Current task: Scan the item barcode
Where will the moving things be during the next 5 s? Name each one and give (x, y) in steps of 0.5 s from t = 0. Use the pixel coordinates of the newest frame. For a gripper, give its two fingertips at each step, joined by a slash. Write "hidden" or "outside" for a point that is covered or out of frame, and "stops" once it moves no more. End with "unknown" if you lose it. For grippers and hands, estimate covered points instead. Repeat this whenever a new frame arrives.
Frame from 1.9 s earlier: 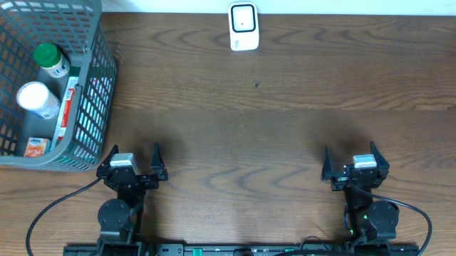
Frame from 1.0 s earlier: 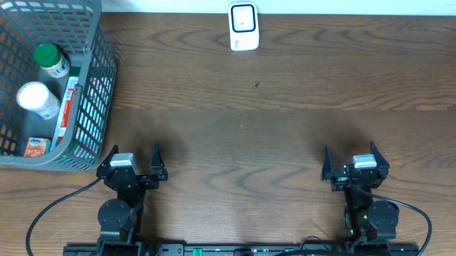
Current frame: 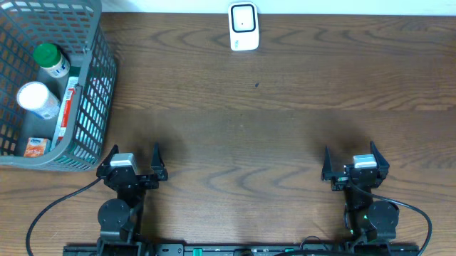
robot's left gripper: (119, 146)/(156, 143) (119, 146)/(156, 143) (119, 146)/(156, 143) (119, 146)/(156, 143) (119, 146)/(156, 143) (119, 146)/(156, 143) (110, 147)/(151, 145) (86, 116)/(136, 112) (26, 38)/(81, 24) outside/(29, 57) outside/(3, 70)

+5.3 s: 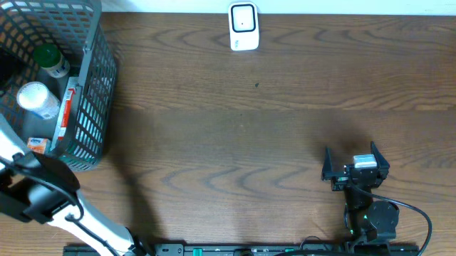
white tub with blue label: (38, 100) (38, 100) (38, 100) (38, 100) (38, 99) (13, 81) hidden hidden (227, 134) (226, 160) (229, 165)
robot's left gripper: outside/(21, 75) (10, 105)/(36, 78) (20, 104)/(45, 79) (27, 114)/(51, 90) (29, 111)/(49, 91) outside/(15, 66) outside/(19, 39) (112, 105)/(152, 92) (205, 120)/(238, 123) (209, 158)/(238, 165) (213, 162)/(241, 167)

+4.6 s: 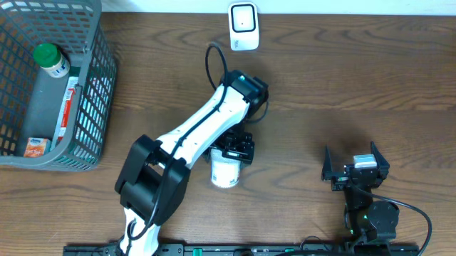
white tub with blue label: (225, 167) (230, 164) (236, 161) stops
robot's left gripper: (210, 162)/(239, 168) (213, 163)/(241, 168) (219, 157)/(249, 162) (219, 155)/(252, 160) (221, 150)/(254, 155) (218, 149)/(251, 155) (222, 133)/(258, 138) (144, 87)/(186, 77) (23, 83)/(59, 50) (8, 100)/(40, 66) (36, 116)/(71, 95)

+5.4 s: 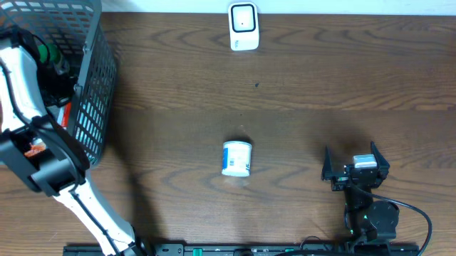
pale teal soft packet: hidden hidden hidden hidden hidden hidden hidden hidden (165, 48) (274, 102) (291, 132)
small orange pack: (36, 148) (36, 148) (35, 146) (30, 145) stops
robot's left gripper: (59, 118)/(87, 105) (75, 121)/(98, 110) (81, 120)/(93, 113) (72, 123)/(85, 113) (71, 122)/(84, 111) (74, 121)/(84, 112) (65, 107)/(67, 106) outside (164, 46)/(166, 46) (271, 98)/(273, 97) (287, 127)/(289, 127)

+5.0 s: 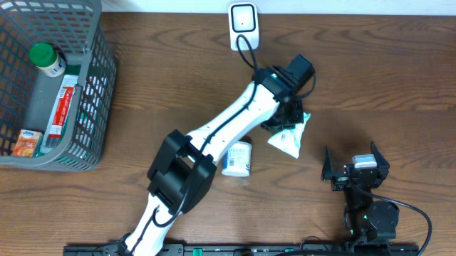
pale teal soft packet: (291, 132) (287, 146) (279, 149) stops
red and white stick sachet: (61, 112) (61, 112) (61, 112) hidden (61, 112) (61, 112) (62, 111) (63, 111) (57, 104) (22, 71) (53, 72)
robot's left gripper: (287, 127)/(289, 127) (281, 144)/(288, 143) (266, 135)/(295, 136) (194, 59)/(221, 57) outside/(16, 52) (35, 105)/(63, 91) (60, 115)/(74, 109) (55, 117)/(78, 107) (66, 114)/(67, 114) (35, 83)/(36, 83) (39, 72)/(41, 71)

